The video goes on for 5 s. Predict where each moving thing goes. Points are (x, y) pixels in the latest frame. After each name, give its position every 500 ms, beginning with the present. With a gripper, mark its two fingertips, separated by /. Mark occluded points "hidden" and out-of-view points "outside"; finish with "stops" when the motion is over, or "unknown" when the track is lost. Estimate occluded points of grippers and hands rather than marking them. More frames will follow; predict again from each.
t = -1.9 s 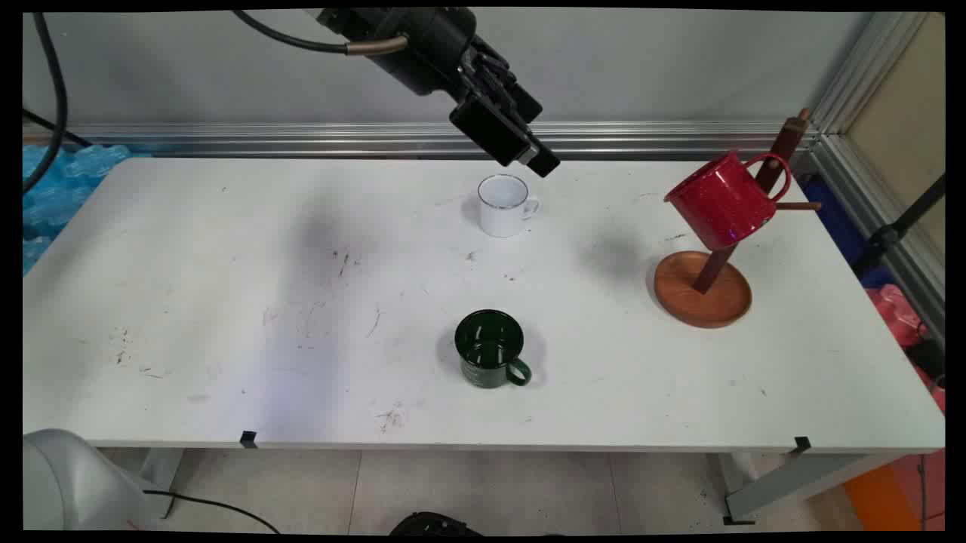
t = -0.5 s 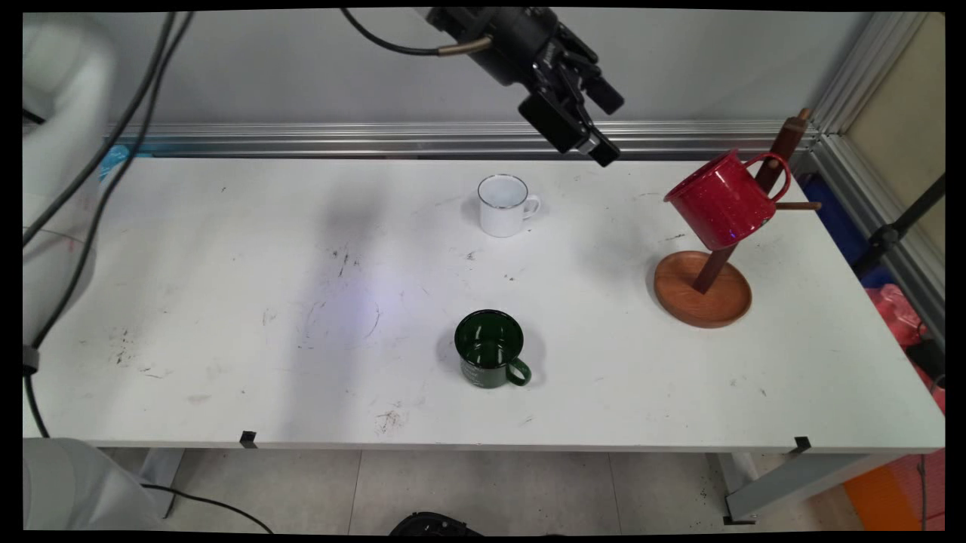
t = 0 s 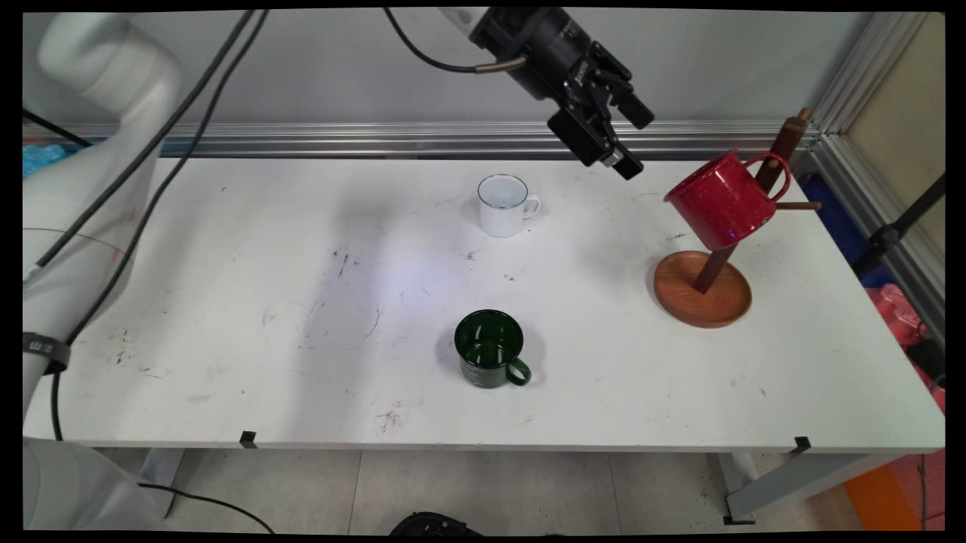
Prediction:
red mug: (726, 201) (726, 201) (726, 201) (726, 201) (726, 201) (727, 201) (734, 200) (742, 199) (730, 193) (716, 187) (696, 180)
black robot gripper: (634, 172)/(648, 122) (653, 185)/(668, 137) (672, 197)/(689, 152) (689, 207)/(703, 166) (706, 215)/(716, 181) (722, 223)/(729, 195) (724, 221)/(731, 201) (727, 219)/(732, 208) (713, 215)/(718, 204) (698, 210)/(703, 200) (677, 205)/(682, 194)

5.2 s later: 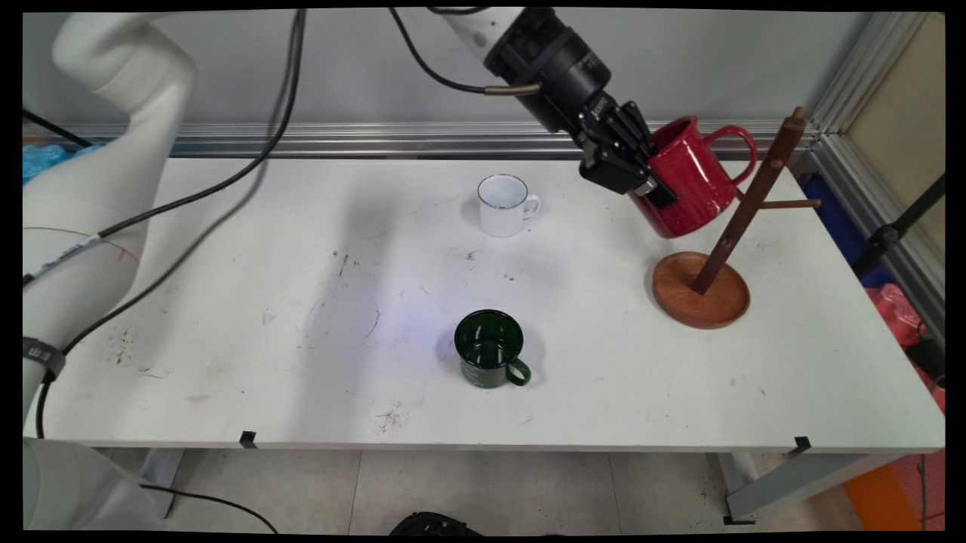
red mug: (685, 176) (654, 165) (614, 157) (583, 150) (563, 155) (550, 167) (536, 179) (528, 199) (518, 221) (512, 237) (508, 247)
black robot gripper: (667, 202)/(672, 192) (638, 193)/(642, 182) (602, 186)/(607, 175) (572, 180)/(576, 169) (553, 186)/(557, 175) (539, 198)/(543, 187) (527, 211)/(530, 200) (518, 230)/(521, 219) (510, 252)/(512, 242) (506, 267)/(507, 257) (503, 278)/(504, 267)

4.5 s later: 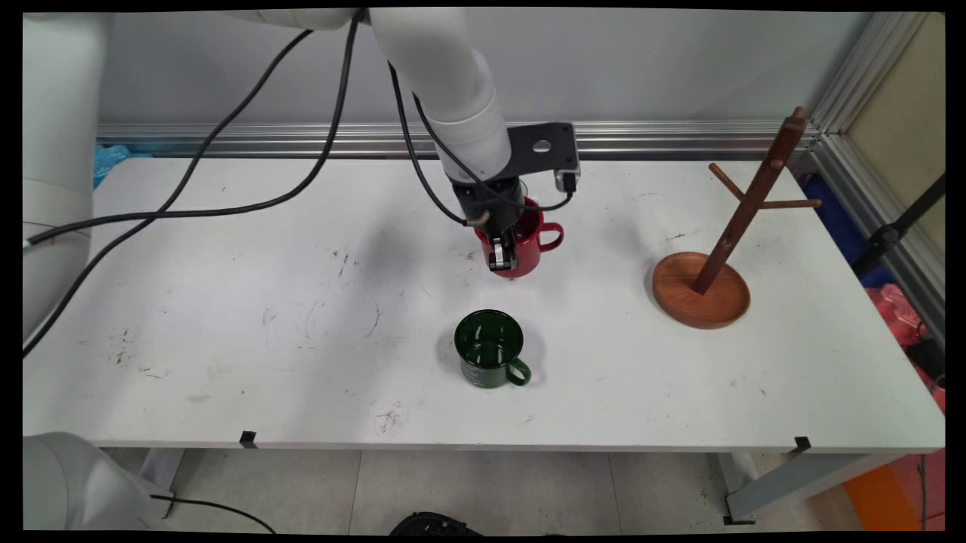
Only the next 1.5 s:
red mug: (512, 238) (508, 248) (504, 257) (500, 264)
black robot gripper: (506, 268)/(507, 258) (503, 278)/(504, 268) (501, 287)/(501, 277) (498, 293)/(498, 282)

